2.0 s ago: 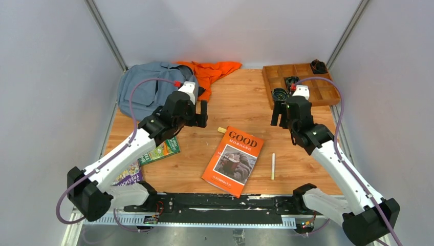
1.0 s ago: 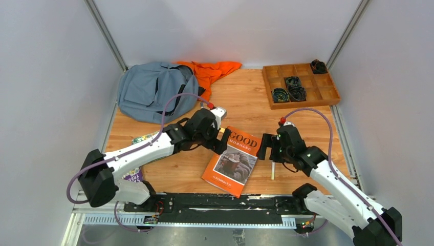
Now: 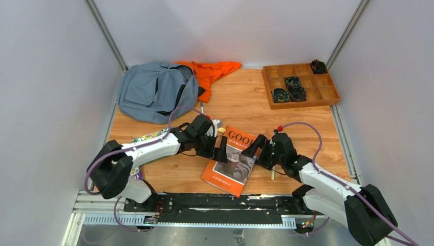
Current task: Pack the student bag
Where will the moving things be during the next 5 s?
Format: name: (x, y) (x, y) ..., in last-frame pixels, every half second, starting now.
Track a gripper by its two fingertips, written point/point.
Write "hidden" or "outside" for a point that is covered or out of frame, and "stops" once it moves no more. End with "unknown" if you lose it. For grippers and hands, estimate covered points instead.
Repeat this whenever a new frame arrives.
orange Good Morning book: (233, 161) (235, 156) (232, 151) (234, 136) (230, 130) (225, 130) (227, 112) (230, 81) (227, 73) stops
robot's left gripper: (212, 157)/(227, 161) (216, 157)/(230, 160) (214, 153)/(228, 158) (198, 124)/(213, 130) (202, 125)/(212, 130) (212, 127)/(214, 128) (217, 103)/(218, 102) (218, 77)/(218, 75) (215, 73)/(214, 71) (213, 71)/(212, 69) (208, 72)/(208, 70)
robot's right gripper: (242, 152)/(254, 161) (242, 145)/(252, 152) (244, 143)/(247, 145) (244, 131)/(246, 131) (241, 120)/(241, 120) (236, 121)/(236, 121) (251, 111)/(255, 116) (257, 123)/(258, 129) (248, 106)/(248, 109) (246, 101)/(244, 102) (249, 110)/(247, 106)

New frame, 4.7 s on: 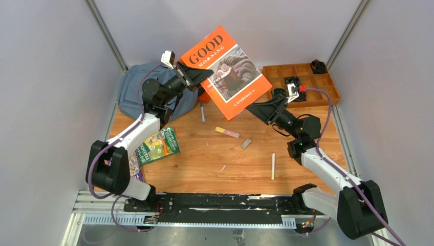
orange Good Morning book: (227, 73) (223, 74) (220, 75) (224, 78) (256, 89) (271, 102) (270, 112) (267, 110) (260, 103) (254, 97) (219, 113)
blue-grey backpack: (157, 92) (157, 92) (157, 92) (157, 92) (157, 92) (157, 92) (157, 92) (161, 95) (169, 102) (177, 109) (177, 111)
robot's left gripper: (213, 72)/(212, 70) (207, 71)/(207, 70) (207, 72)/(207, 71) (207, 76)/(207, 74) (184, 74)/(198, 69) (176, 88)/(193, 88) (182, 93)/(183, 93) (166, 71)/(166, 71) (163, 62)/(163, 62) (171, 84)/(171, 84) (171, 90)/(171, 90)
robot's right gripper: (246, 105)/(245, 104) (247, 108)/(245, 106) (238, 99)/(235, 98) (232, 95)/(231, 95) (266, 103)/(268, 105) (274, 118)/(279, 120) (274, 123)/(279, 125) (273, 124)/(278, 126) (271, 124)/(276, 126) (265, 109)/(268, 110) (234, 118)/(238, 120)

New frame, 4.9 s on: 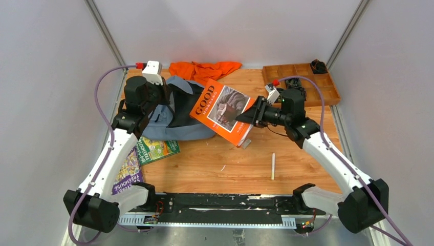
orange Good Morning book: (223, 112) (207, 115) (191, 118) (181, 117) (182, 117) (186, 118) (187, 121) (188, 123) hidden hidden hidden
blue-grey backpack: (176, 111) (179, 113) (182, 115) (182, 114) (182, 115) (182, 117) (181, 118) stops
robot's left gripper: (171, 88)/(171, 88) (179, 93)/(179, 93) (179, 93)/(179, 93) (178, 93)/(179, 93) (174, 92)/(174, 92) (172, 90)/(172, 90) (178, 91)/(178, 91) (179, 107)/(191, 108) (183, 108)/(193, 108) (188, 111)/(204, 117) (168, 105)/(185, 103)
robot's right gripper: (236, 118)/(239, 120) (219, 126)/(222, 128) (198, 118)/(201, 121) (181, 111)/(183, 115) (186, 114)/(198, 120) (206, 123)/(220, 124) (242, 124)/(258, 125) (248, 125)/(265, 125) (247, 125)/(264, 126) (246, 126)/(262, 127) (222, 112)/(236, 111)

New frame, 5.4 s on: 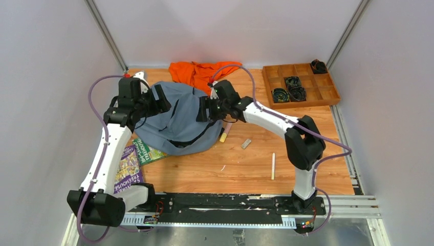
robot's left gripper: (153, 109)/(170, 105) (155, 111)/(172, 108) (165, 108)/(180, 108) (157, 99)/(174, 96) (161, 109)/(177, 108) (163, 111)/(179, 111) (163, 107)/(178, 110) (156, 96)/(169, 97) (159, 105)/(175, 107) (162, 110)/(177, 113) (169, 112)/(184, 116)
robot's right gripper: (196, 120)/(208, 118) (203, 120)/(213, 118) (218, 135)/(229, 132) (228, 136)/(238, 135) (228, 139)/(238, 138) stops

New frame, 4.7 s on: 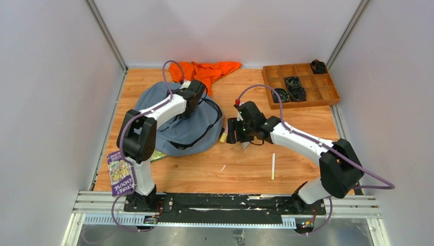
white pen with yellow tip: (273, 166) (273, 166) (273, 166) (273, 166) (273, 166) (273, 166) (273, 166) (255, 144) (217, 116) (189, 113) (181, 114)
robot's left gripper: (164, 110)/(178, 114) (169, 111)/(183, 115) (168, 114)/(178, 116) (173, 114)/(173, 114) (170, 106)/(170, 106) (172, 103)/(172, 103) (171, 100)/(171, 100) (174, 100)/(174, 100) (175, 100)/(175, 100) (174, 104)/(174, 104) (177, 105)/(177, 105)
robot's right gripper: (227, 141)/(238, 139) (227, 141)/(237, 140) (227, 141)/(237, 140) (227, 142)/(237, 140) (257, 138)/(269, 139) (272, 155)/(285, 157) (268, 167)/(277, 168) (262, 153)/(262, 153) (211, 113)/(211, 113) (184, 115)/(184, 115) (178, 114)/(178, 114)

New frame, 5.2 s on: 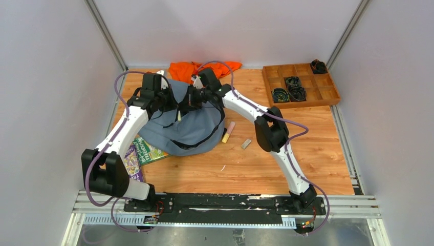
small grey eraser: (246, 143) (246, 143) (246, 143) (246, 143) (247, 144) (225, 122) (195, 114) hidden hidden hidden hidden
robot's right gripper: (179, 110)/(179, 110) (176, 99)/(184, 104) (201, 99)/(212, 102) (246, 136)/(258, 141) (245, 144)/(252, 147) (228, 125)/(230, 126) (191, 115)/(193, 116) (180, 109)/(184, 109) (183, 112)/(193, 113) (219, 120)/(232, 122) (222, 131)/(234, 134)

